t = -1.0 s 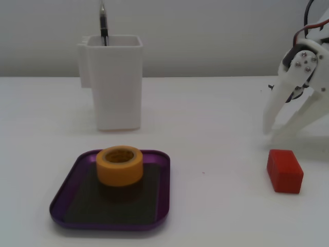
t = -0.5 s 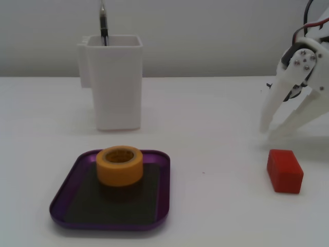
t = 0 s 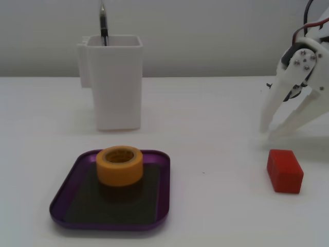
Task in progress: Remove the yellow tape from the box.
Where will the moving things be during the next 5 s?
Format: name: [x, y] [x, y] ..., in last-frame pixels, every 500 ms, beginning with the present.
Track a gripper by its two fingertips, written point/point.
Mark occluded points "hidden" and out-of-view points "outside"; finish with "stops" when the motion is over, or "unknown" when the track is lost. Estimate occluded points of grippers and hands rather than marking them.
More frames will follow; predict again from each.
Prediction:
white robot gripper: [263, 132]/[269, 139] [262, 131]/[268, 139] [257, 110]/[263, 119] [252, 90]/[258, 98] [228, 78]/[250, 85] [175, 101]/[213, 104] [143, 124]/[183, 123] [132, 134]/[171, 132] [120, 143]/[159, 142] [119, 150]/[158, 147] [123, 151]/[153, 151]

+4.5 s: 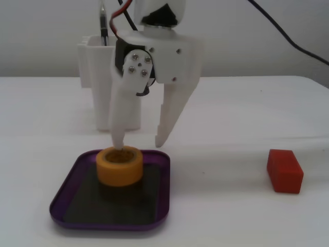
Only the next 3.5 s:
yellow tape roll: [120, 166] [119, 163] [119, 160] [126, 118] [173, 106] [211, 143] [211, 150] [212, 154]
white robot gripper: [119, 150]/[158, 147] [123, 151]/[153, 151] [128, 153]/[147, 155] [138, 113]/[153, 116] [183, 102]/[198, 105] [218, 116]/[235, 121] [210, 63]/[237, 77] [205, 32]/[239, 51]

